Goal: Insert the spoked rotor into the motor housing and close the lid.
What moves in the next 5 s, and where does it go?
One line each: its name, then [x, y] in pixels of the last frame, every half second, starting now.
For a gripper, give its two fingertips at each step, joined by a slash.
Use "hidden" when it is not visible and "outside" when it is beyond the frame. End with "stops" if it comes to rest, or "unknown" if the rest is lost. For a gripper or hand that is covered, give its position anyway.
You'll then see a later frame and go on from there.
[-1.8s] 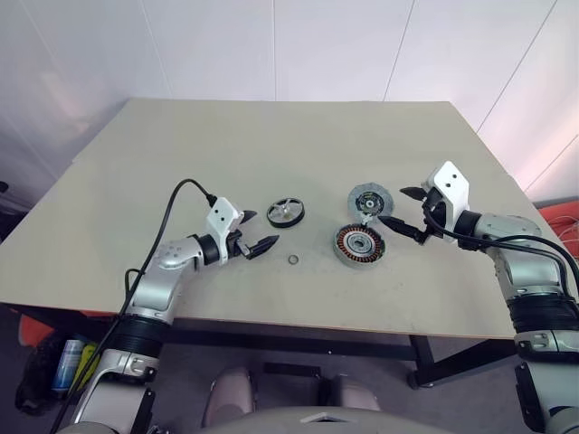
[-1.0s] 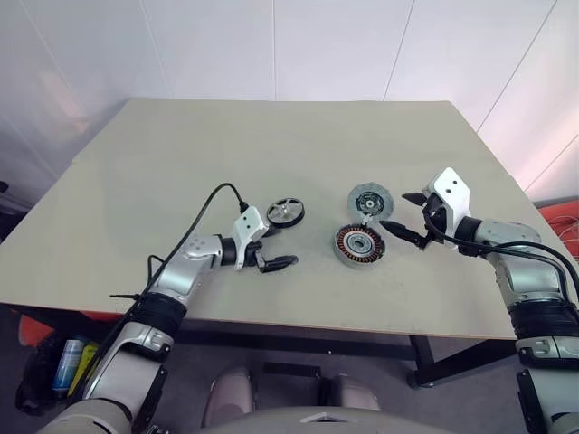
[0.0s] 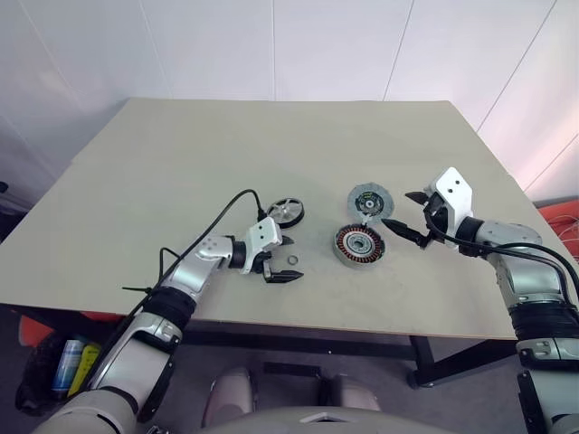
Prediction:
small metal ring: [293, 259] [296, 258] [288, 255] [294, 250] [289, 246] stops
left gripper: [295, 242]/[304, 275] [299, 247]/[308, 270] [292, 246]/[300, 266] [294, 238]/[303, 257] [291, 236]/[299, 249] [293, 220]/[300, 231] [293, 210]/[300, 222] [282, 226]/[292, 240] [285, 231]/[292, 241] [288, 236]/[292, 243] [289, 238]/[292, 243]

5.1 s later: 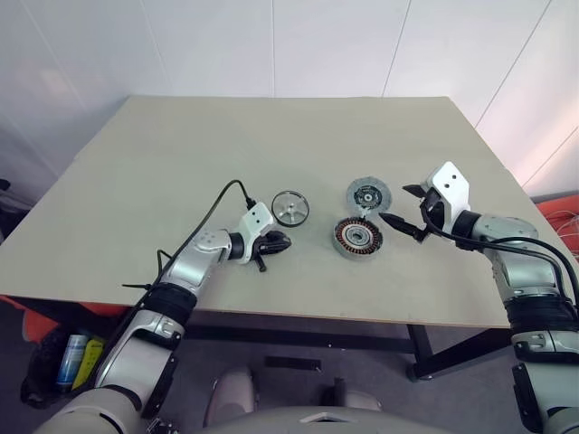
small metal ring: [289, 241] [308, 240] [337, 227] [365, 220] [367, 237] [368, 236] [366, 238] [366, 238] [365, 237] hidden [359, 236]
left gripper: [289, 238]/[291, 243] [308, 236]/[310, 241] [337, 223]/[339, 229] [363, 216]/[365, 221] [367, 233]/[370, 239] [370, 231]/[372, 237] [363, 227]/[369, 239] [360, 222]/[369, 239] [338, 171]/[348, 184] [285, 179]/[297, 190] [272, 185]/[284, 194]
right gripper: [402, 187]/[378, 213] [402, 187]/[377, 213] [401, 188]/[376, 213] [404, 193]/[379, 217] [409, 193]/[385, 219] [411, 194]/[385, 219] [413, 194]/[387, 219] [413, 196]/[387, 221] [400, 192]/[377, 222] [366, 219]/[358, 237] [362, 224]/[357, 238]

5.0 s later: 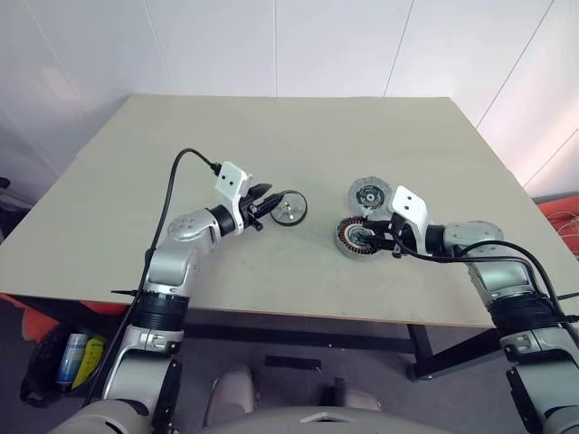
right gripper: [362, 224]/[357, 238] [361, 225]/[356, 239] [359, 223]/[354, 238] [362, 220]/[350, 244] [365, 219]/[349, 247] [363, 221]/[349, 248] [358, 219]/[347, 244] [363, 220]/[349, 246] [358, 227]/[352, 240] [358, 229]/[354, 237] [361, 229]/[357, 237]

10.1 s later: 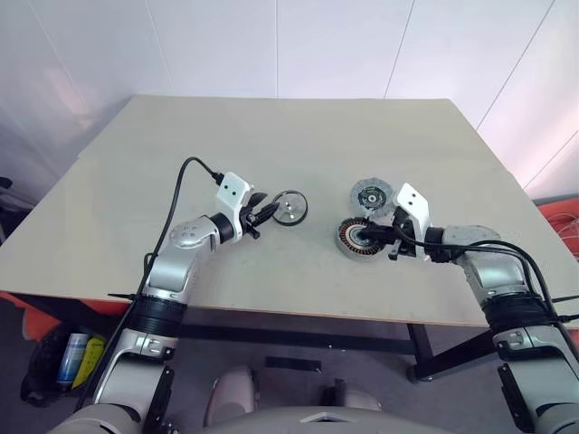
small metal ring: [361, 236] [361, 236] [361, 236] [360, 236] [360, 236] [355, 235] [348, 234] [334, 233] [311, 233] stops
motor housing with copper coils: [361, 239] [361, 239] [361, 239] [360, 239] [360, 239] [355, 238] [348, 237] [334, 236] [311, 236] stops
round motor lid with circuit board: [373, 197] [373, 197] [373, 197] [373, 197] [373, 197] [365, 197] [355, 196] [338, 194] [316, 194] stops
left gripper: [268, 194]/[280, 203] [266, 194]/[278, 203] [265, 195]/[277, 204] [264, 195]/[276, 204] [262, 195]/[274, 205] [262, 196]/[274, 206] [261, 197]/[273, 206] [261, 197]/[272, 206] [261, 197]/[272, 206] [261, 197]/[272, 206] [237, 200]/[249, 205]
right gripper: [359, 231]/[358, 235] [363, 225]/[362, 230] [362, 236]/[363, 245] [361, 247]/[364, 260] [358, 251]/[362, 264] [354, 250]/[356, 261] [349, 249]/[350, 258] [336, 249]/[336, 256] [312, 249]/[312, 256] [309, 246]/[309, 252] [316, 198]/[313, 212]

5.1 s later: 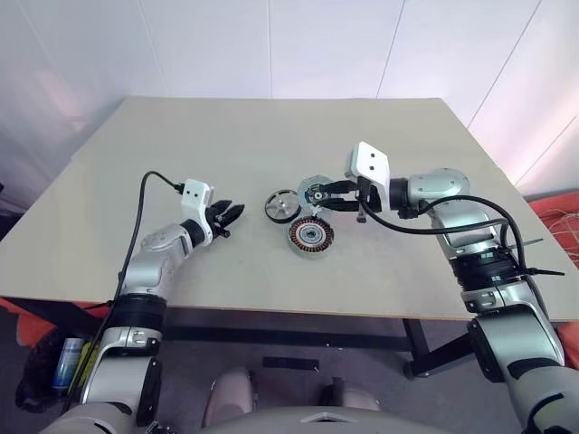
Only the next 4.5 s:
spoked rotor: [283, 206] [287, 206] [291, 206] [294, 206] [297, 204] [297, 203] [288, 185] [276, 163] [289, 191] [321, 220]
left gripper: [233, 201]/[244, 205] [251, 201]/[261, 204] [270, 198]/[277, 201] [286, 195]/[291, 199] [293, 192]/[298, 197] [291, 193]/[294, 198] [277, 180]/[279, 184] [262, 161]/[264, 165] [273, 186]/[275, 190] [307, 212]/[309, 217]
right gripper: [318, 188]/[314, 203] [329, 191]/[324, 205] [333, 190]/[328, 204] [337, 189]/[331, 202] [337, 187]/[332, 201] [337, 187]/[334, 201] [340, 187]/[336, 200] [344, 186]/[340, 199] [375, 188]/[370, 200] [385, 192]/[380, 203]

